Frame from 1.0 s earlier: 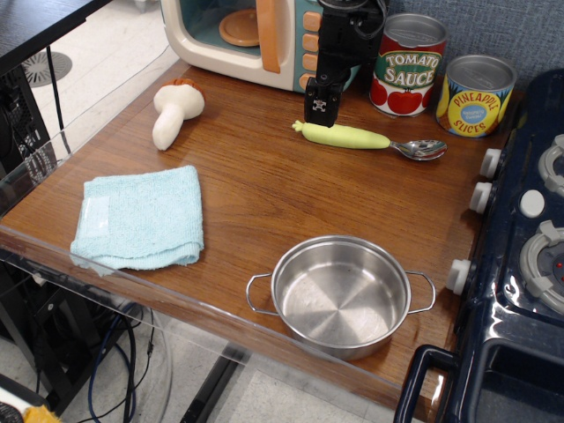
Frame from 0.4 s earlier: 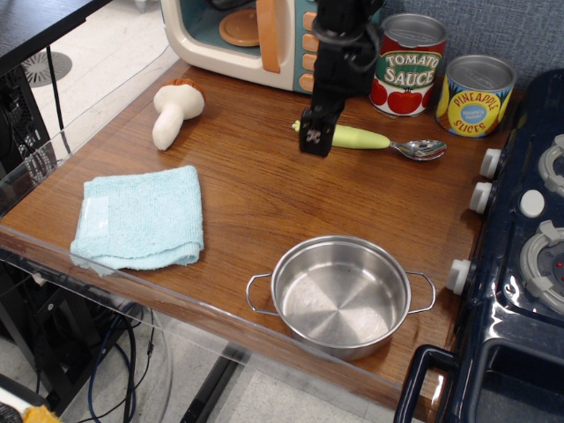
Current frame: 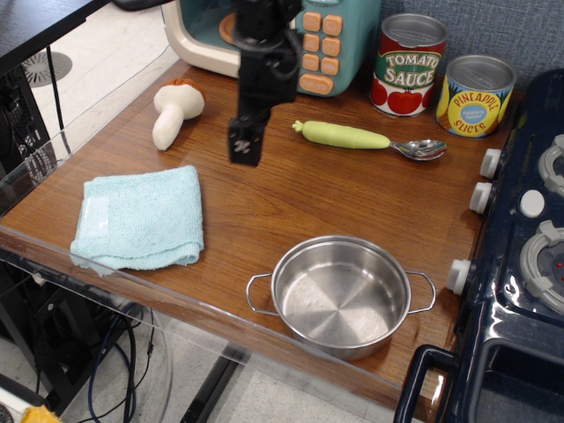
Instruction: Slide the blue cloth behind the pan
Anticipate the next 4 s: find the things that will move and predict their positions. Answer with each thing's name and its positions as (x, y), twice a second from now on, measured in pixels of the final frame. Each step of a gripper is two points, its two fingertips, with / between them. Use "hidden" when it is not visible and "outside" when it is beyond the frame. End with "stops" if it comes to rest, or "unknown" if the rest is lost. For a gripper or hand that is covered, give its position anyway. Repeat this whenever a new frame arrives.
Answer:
light blue cloth: (141, 220) (141, 220) (141, 220) (151, 214) (214, 197) (301, 183) (357, 191) (397, 207) (411, 224)
black robot gripper: (245, 164)/(266, 130) (168, 206)/(191, 169) (135, 236)/(155, 194) (138, 238)/(154, 196) (202, 219)/(217, 180) (290, 205)/(308, 170) (343, 213)/(365, 178) (380, 228)/(406, 193) (388, 244)/(416, 208)

